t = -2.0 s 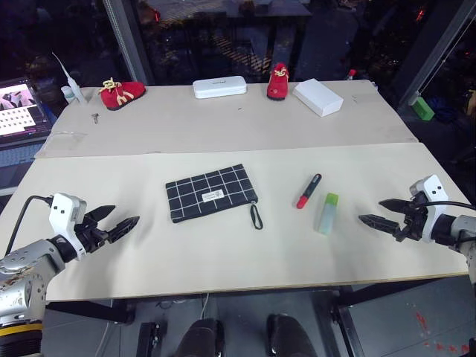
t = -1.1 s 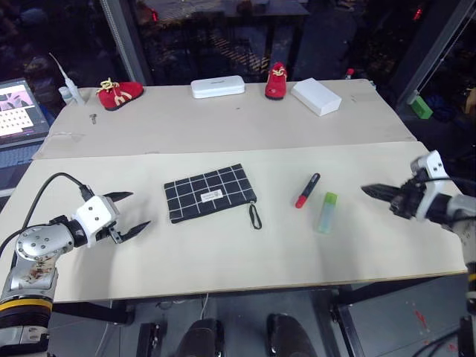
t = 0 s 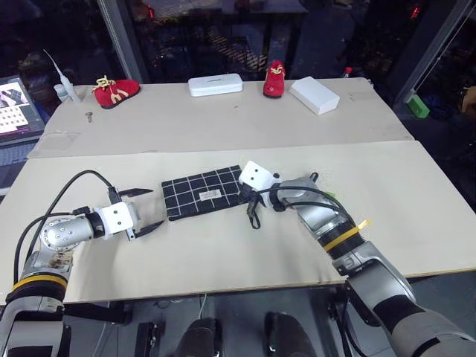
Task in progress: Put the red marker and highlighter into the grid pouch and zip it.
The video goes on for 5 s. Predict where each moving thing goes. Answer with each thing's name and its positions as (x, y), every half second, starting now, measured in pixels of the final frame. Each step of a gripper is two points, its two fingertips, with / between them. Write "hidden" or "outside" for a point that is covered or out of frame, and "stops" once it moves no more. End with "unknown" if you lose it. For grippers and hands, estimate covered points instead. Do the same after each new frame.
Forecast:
black grid pouch: (211, 193) (211, 193) (211, 193) (213, 187) (213, 183) (213, 168) (215, 169) (215, 169) (219, 173) (224, 170) (222, 170)
left gripper: (154, 190)/(164, 220) (172, 184)/(182, 216) (181, 191)/(194, 215) (191, 201)/(194, 204) (192, 199)/(195, 202) (196, 185)/(199, 187) (199, 187)/(202, 190) (201, 189)/(204, 191) (202, 190)/(205, 192) (206, 187)/(208, 190) (205, 189)/(208, 191)
right gripper: (241, 190)/(239, 199) (242, 195)/(239, 205) (243, 193)/(241, 201) (248, 186)/(246, 195) (271, 132)/(256, 145) (270, 173)/(253, 181) (263, 168)/(246, 176) (252, 167)/(249, 170) (228, 190)/(225, 193) (206, 204)/(203, 207) (285, 180)/(271, 195)

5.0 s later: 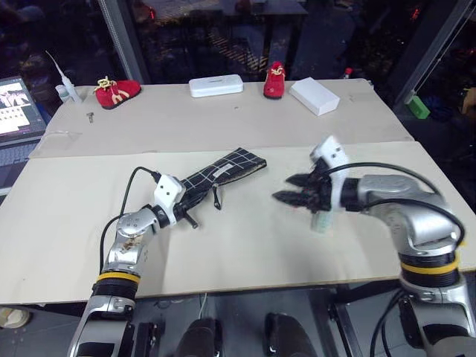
black grid pouch: (222, 170) (225, 172) (225, 172) (225, 171) (228, 171) (238, 171) (248, 172) (248, 174) (247, 175) (246, 177) (245, 180)
red and black marker: hidden (309, 191) (309, 191) (278, 176) (246, 160) (251, 162) (254, 162) (262, 164) stops
green highlighter: (328, 213) (328, 213) (326, 213) (352, 205) (317, 139) (322, 116) (319, 120) (291, 171) (287, 178) (287, 170) (268, 178)
left gripper: (205, 189)/(208, 191) (209, 191)/(212, 193) (210, 192)/(213, 194) (208, 189)/(211, 191) (210, 188)/(213, 190) (220, 187)/(223, 189) (227, 186)/(229, 189) (227, 189)/(230, 191) (229, 191)/(231, 193) (231, 193)/(233, 196) (232, 195)/(234, 197)
right gripper: (285, 180)/(271, 195) (338, 201)/(318, 207) (332, 216)/(313, 219) (358, 213)/(347, 217) (326, 150)/(315, 155) (332, 128)/(319, 133) (330, 129)/(316, 135) (300, 168)/(295, 181) (296, 173)/(293, 186) (295, 165)/(294, 177) (275, 172)/(274, 184)

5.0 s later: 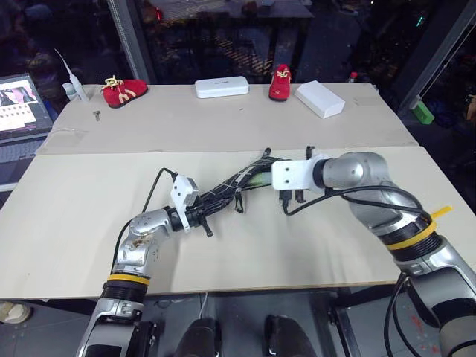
black grid pouch: (245, 180) (236, 170) (246, 177) (242, 176) (242, 176) (241, 175) (241, 175) (244, 180) (232, 156) (227, 165) (225, 167)
green highlighter: (268, 178) (248, 179) (274, 170) (260, 176) (251, 178) hidden hidden hidden hidden hidden hidden
left gripper: (232, 195)/(234, 197) (231, 196)/(234, 198) (231, 197)/(234, 199) (234, 196)/(236, 199) (237, 198)/(239, 200) (238, 199)/(240, 201) (240, 199)/(242, 202) (242, 199)/(244, 202) (220, 173)/(222, 175) (206, 184)/(208, 186) (205, 184)/(207, 187)
right gripper: (275, 172)/(274, 184) (255, 169)/(255, 183) (281, 158)/(283, 173) (266, 167)/(269, 180) (257, 168)/(261, 181) (250, 171)/(255, 183) (244, 173)/(248, 186) (246, 170)/(253, 190) (293, 118)/(284, 151) (278, 161)/(260, 170) (269, 155)/(255, 161)

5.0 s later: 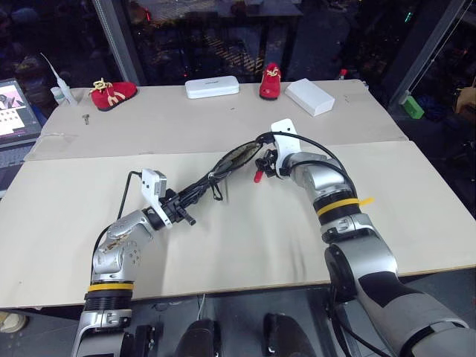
black grid pouch: (225, 167) (223, 167) (225, 166) (231, 168) (237, 171) (243, 174) (250, 180) (255, 182) (256, 182) (258, 183) (261, 187)
red and black marker: (264, 167) (262, 167) (262, 165) (274, 166) (287, 167) (295, 164) (303, 158) (297, 165) (305, 163) (300, 171) (279, 185)
left gripper: (205, 184)/(207, 187) (207, 184)/(209, 187) (207, 184)/(210, 186) (213, 185)/(215, 188) (219, 187)/(221, 189) (225, 190)/(227, 192) (233, 195)/(235, 197) (237, 195)/(239, 198) (237, 195)/(239, 197) (239, 195)/(241, 198) (241, 197)/(244, 199)
right gripper: (269, 155)/(255, 161) (266, 161)/(253, 167) (263, 170)/(256, 173) (277, 166)/(273, 172) (292, 163)/(290, 171) (302, 158)/(301, 168) (310, 150)/(309, 161) (304, 157)/(304, 168) (313, 155)/(312, 167) (308, 163)/(307, 175) (286, 177)/(285, 188)

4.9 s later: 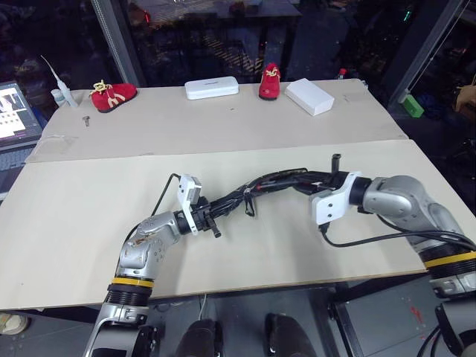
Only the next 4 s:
black grid pouch: (261, 186) (259, 189) (262, 189) (261, 187) (258, 185) (260, 185) (262, 186) (263, 186) (272, 200)
red and black marker: (284, 184) (260, 190) (266, 186) (266, 184) (263, 184) (263, 184) hidden hidden hidden
left gripper: (241, 196)/(243, 199) (243, 200)/(245, 202) (243, 199)/(245, 202) (242, 197)/(244, 199) (241, 197)/(243, 199) (243, 197)/(245, 199) (243, 198)/(245, 200) (243, 198)/(245, 200) (251, 213)/(253, 216)
right gripper: (293, 176)/(292, 187) (259, 183)/(258, 195) (316, 128)/(304, 161) (273, 204)/(260, 221) (251, 191)/(239, 202) (264, 194)/(263, 197) (322, 170)/(321, 173) (325, 174)/(312, 185) (348, 204)/(336, 222)

